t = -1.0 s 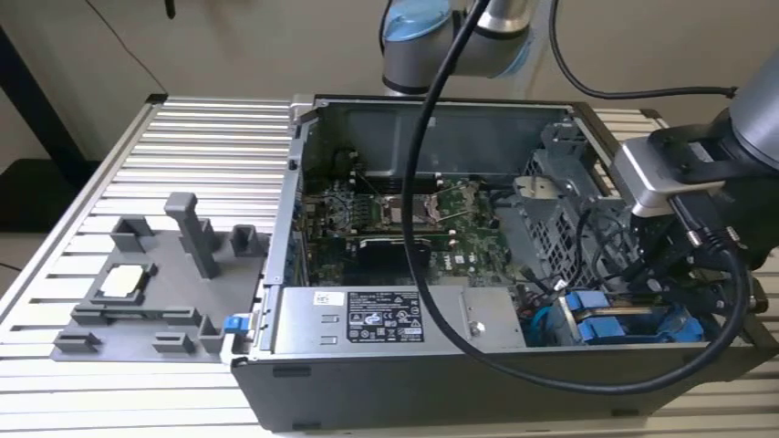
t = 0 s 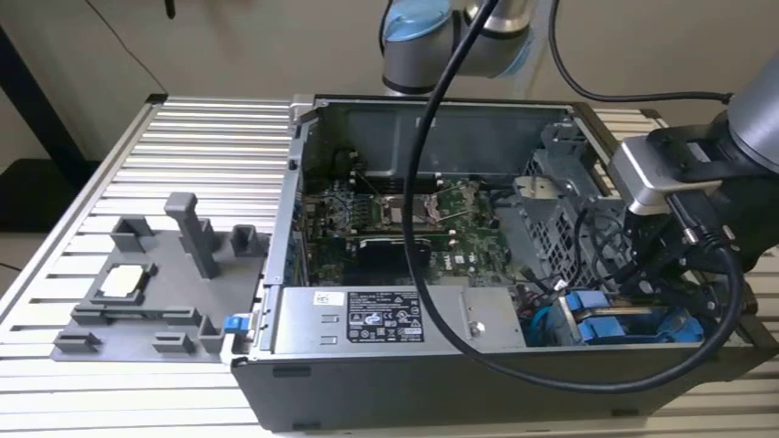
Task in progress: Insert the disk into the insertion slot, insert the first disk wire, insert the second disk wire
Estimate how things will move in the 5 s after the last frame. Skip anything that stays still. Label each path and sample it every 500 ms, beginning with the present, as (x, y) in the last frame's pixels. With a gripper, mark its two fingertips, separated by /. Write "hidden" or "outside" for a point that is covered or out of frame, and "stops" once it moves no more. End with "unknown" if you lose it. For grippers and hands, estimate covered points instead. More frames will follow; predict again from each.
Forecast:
gripper: (630, 279)/(633, 285) (631, 280)/(634, 286) (631, 282)/(634, 288) (630, 282)/(633, 288) (630, 281)/(633, 287) (631, 283)/(634, 289) (630, 285)/(633, 291) (628, 287)/(631, 294) (629, 281)/(635, 294) (634, 273)/(641, 287) (645, 259)/(652, 273)

